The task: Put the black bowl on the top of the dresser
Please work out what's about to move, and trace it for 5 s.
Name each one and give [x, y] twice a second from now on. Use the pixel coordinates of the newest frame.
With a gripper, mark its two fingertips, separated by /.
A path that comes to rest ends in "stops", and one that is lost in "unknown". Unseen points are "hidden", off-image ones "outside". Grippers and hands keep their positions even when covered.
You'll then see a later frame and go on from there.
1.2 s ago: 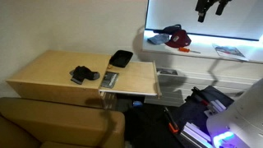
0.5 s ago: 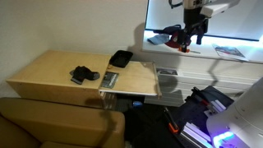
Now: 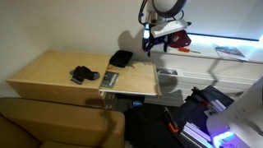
gripper: [164, 51]/[149, 55] [154, 49]/[139, 52] [138, 59]/[125, 57] [135, 59]/[124, 56] [134, 68]/[125, 63] [132, 68]/[124, 61] [130, 68]/[122, 62] [129, 69]/[121, 63] [130, 69]/[121, 63] [129, 69]/[122, 64] [127, 68]/[125, 66]

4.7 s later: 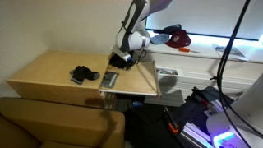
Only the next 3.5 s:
black bowl: [121, 59] [120, 59] [121, 56] [120, 47] [108, 33] [88, 46] [93, 55] [95, 59]
gripper: [128, 69]/[123, 65] [126, 66]/[125, 65] [126, 59]/[126, 59] [130, 43]/[130, 42] [119, 26]/[119, 25] [97, 44]/[96, 43] [105, 54]/[105, 53] [107, 62]/[106, 61]

